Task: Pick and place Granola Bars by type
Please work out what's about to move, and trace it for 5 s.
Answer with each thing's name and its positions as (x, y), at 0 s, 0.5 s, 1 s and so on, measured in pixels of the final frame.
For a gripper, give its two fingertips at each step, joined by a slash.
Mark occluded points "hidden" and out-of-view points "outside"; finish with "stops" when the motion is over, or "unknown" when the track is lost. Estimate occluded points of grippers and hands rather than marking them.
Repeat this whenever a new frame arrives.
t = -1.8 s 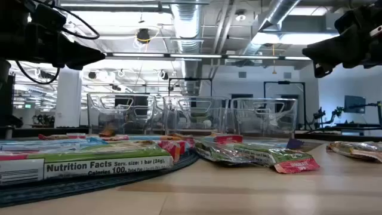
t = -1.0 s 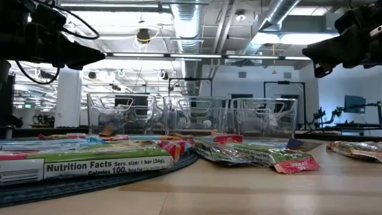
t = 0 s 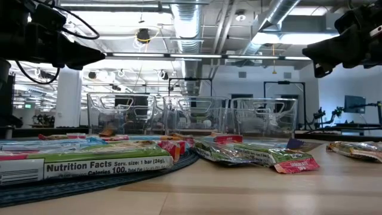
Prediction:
robot's left gripper: (105, 59)/(101, 56) (105, 59)/(101, 56) (105, 59)/(101, 56) (105, 59)/(101, 56) (106, 58)/(101, 57) (105, 49)/(102, 35) (105, 68)/(106, 55) (104, 26)/(100, 11) (104, 37)/(103, 26) (135, 51)/(133, 44) (151, 66)/(148, 60)
robot's right gripper: (307, 49)/(302, 53) (307, 49)/(302, 53) (307, 49)/(302, 53) (309, 14)/(304, 21) outside outside outside outside outside/(307, 4) (307, 5)/(303, 11) (303, 12)/(300, 18)

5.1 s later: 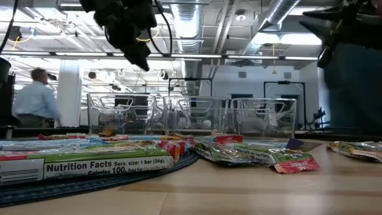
blue granola bar with red ends: (84, 138) (84, 138) (84, 138) (84, 138) (84, 138) (84, 138) (84, 138) (88, 135) (91, 133) (92, 133) (95, 132)
robot's left gripper: (147, 72)/(142, 66) (132, 79)/(128, 73) (128, 65)/(122, 58) (117, 76)/(104, 69) (95, 101)/(76, 92) (95, 120)/(77, 114) (92, 129)/(73, 124) (88, 138)/(69, 134) (95, 138)/(78, 138) (96, 138)/(80, 138) (92, 137)/(85, 136)
robot's right gripper: (301, 16)/(298, 23) (292, 16)/(289, 23) (262, 7)/(261, 13) (256, 7)/(255, 13) (259, 5)/(257, 11) (259, 6)/(257, 13) (259, 9)/(258, 16) (259, 10)/(258, 16) (259, 13)/(258, 19) stops

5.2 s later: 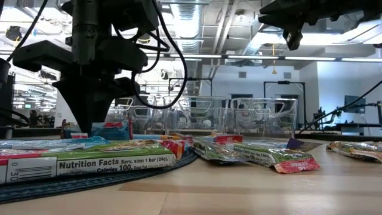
blue granola bar with red ends: (97, 131) (100, 130) (134, 102) (152, 82) (148, 77) (146, 82) (147, 90) (147, 100) (146, 111) (145, 122) (144, 129)
robot's left gripper: (94, 133)/(87, 133) (96, 131)/(89, 131) (132, 101)/(127, 101) (149, 82)/(146, 83) (148, 71)/(149, 72) (141, 81)/(143, 82) (147, 89)/(150, 89) (149, 95)/(152, 95) (142, 106)/(146, 105) (143, 105)/(151, 105) (160, 92)/(166, 91)
robot's right gripper: (259, 14)/(258, 20) (259, 15)/(258, 21) (259, 15)/(258, 21) (259, 15)/(258, 21) (259, 15)/(258, 21) (260, 16)/(258, 22) (260, 18)/(259, 24) (260, 18)/(259, 24) (260, 18)/(259, 24) (260, 18)/(259, 24) (262, 27)/(262, 33)

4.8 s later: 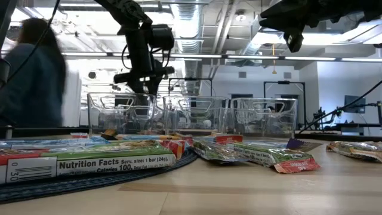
robot's left gripper: (146, 103)/(154, 102) (184, 69)/(186, 66) (180, 59)/(177, 55) (157, 56)/(155, 56) (133, 27)/(135, 27) (126, 25)/(127, 24) (126, 25)/(127, 24) (126, 25)/(127, 24) (126, 25)/(128, 24) (128, 24)/(130, 23) (129, 24)/(131, 23)
robot's right gripper: (260, 18)/(259, 24) (265, 33)/(264, 39) (268, 13)/(265, 21) (226, 14)/(223, 22) (196, 41)/(193, 48) (201, 49)/(199, 56) (206, 50)/(202, 56) (174, 60)/(167, 74) (194, 87)/(191, 98) (196, 82)/(194, 86) (165, 81)/(163, 84)

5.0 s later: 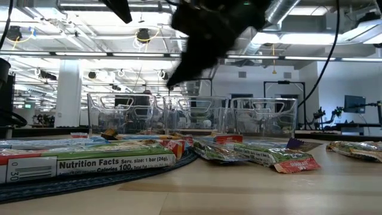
blue granola bar with orange ends: (143, 137) (143, 137) (143, 137) (143, 137) (142, 137) (141, 137) (141, 137) (138, 124) (134, 100) (146, 75) (170, 70)
robot's right gripper: (165, 81)/(163, 84) (155, 112)/(153, 114) (157, 123)/(157, 122) (161, 135)/(160, 132) (168, 139)/(168, 137) (173, 146)/(172, 144) (172, 145)/(172, 143) (160, 128)/(161, 128) (163, 103)/(163, 104) (168, 74)/(170, 78) (183, 63)/(188, 67)

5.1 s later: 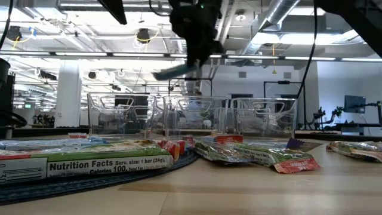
blue granola bar with orange ends: (177, 71) (200, 85) (189, 82) (195, 84) (194, 83) (188, 81) (193, 88) (194, 123) (194, 131) stops
robot's left gripper: (123, 24)/(125, 25) (123, 24)/(125, 25) (129, 22)/(132, 22) (130, 22)/(133, 22) (130, 22)/(133, 22) (130, 22)/(133, 22) (130, 22)/(133, 22) (130, 22)/(133, 22) (130, 22)/(133, 22) (134, 21)/(138, 19) (157, 13)/(160, 6)
robot's right gripper: (190, 68)/(195, 71) (208, 80)/(213, 82) (193, 77)/(199, 80) (199, 80)/(206, 82) (198, 79)/(205, 82) (189, 75)/(196, 78) (194, 77)/(202, 80) (190, 76)/(206, 81) (183, 64)/(194, 67) (209, 57)/(214, 56) outside

